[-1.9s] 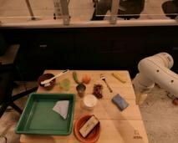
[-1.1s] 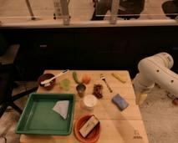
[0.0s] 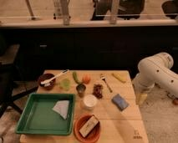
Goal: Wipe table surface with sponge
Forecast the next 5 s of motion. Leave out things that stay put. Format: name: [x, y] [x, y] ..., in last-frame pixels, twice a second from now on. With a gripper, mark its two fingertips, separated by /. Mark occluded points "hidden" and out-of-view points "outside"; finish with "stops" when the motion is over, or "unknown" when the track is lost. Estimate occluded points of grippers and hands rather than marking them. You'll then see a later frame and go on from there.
robot's right gripper: [138, 104]/[132, 84] [137, 104]/[132, 84] [133, 105]/[131, 85] [131, 105]/[131, 86] [128, 107]/[128, 88] [126, 107]/[127, 89] [125, 106]/[129, 88] [122, 108]/[127, 92] [123, 110]/[128, 94] [122, 111]/[126, 96] [122, 112]/[125, 96]

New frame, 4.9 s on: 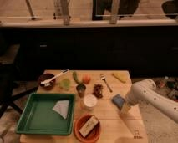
blue sponge: [120, 102] [120, 102] [120, 102] [120, 101] [121, 101] [120, 103] [120, 105] [122, 105] [121, 104] [117, 105] [124, 108]
robot's right gripper: [122, 112]/[125, 96] [121, 112]/[124, 96] [120, 108]/[122, 99] [120, 103]/[120, 102] [123, 102]/[123, 101] [122, 104]/[122, 103] [121, 107]/[121, 106] [125, 107]/[124, 106] [124, 103]/[124, 102] [119, 106]/[119, 105] [127, 109]/[126, 108]

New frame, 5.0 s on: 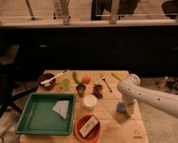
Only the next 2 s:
blue sponge: [124, 108] [125, 104] [119, 105] [121, 108] [122, 109]
robot's right gripper: [127, 109]/[126, 108] [128, 105]/[127, 104] [121, 105]/[120, 104] [122, 110]/[121, 109] [127, 109]/[127, 108]

